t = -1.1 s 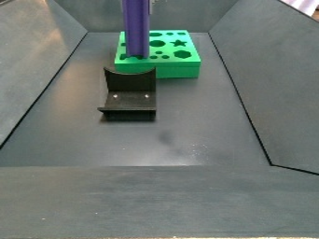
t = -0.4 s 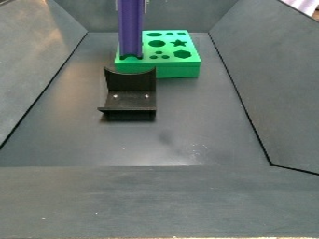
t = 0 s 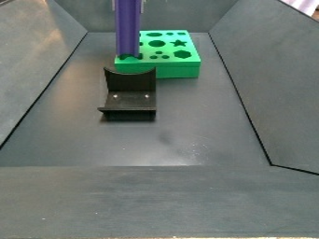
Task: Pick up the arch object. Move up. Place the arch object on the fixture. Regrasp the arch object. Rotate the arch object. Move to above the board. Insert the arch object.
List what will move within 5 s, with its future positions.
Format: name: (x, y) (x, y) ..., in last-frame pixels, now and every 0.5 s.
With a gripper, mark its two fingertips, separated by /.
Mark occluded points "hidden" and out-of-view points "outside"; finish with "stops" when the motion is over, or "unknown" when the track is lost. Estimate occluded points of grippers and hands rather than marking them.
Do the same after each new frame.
purple arch block: (128, 26) (128, 27) (128, 28) (129, 28) (129, 21) (125, 20) (126, 22) (131, 27) (130, 29) (131, 36) (132, 42)
gripper: (120, 10)/(135, 12) (120, 10)/(135, 12) (122, 12)/(136, 14) (122, 12)/(137, 14) (123, 4)/(138, 5) (119, 3)/(134, 5) (119, 5)/(134, 7) (124, 10)/(138, 12) (123, 13)/(138, 15) (127, 12)/(142, 14) (128, 22)/(142, 23)

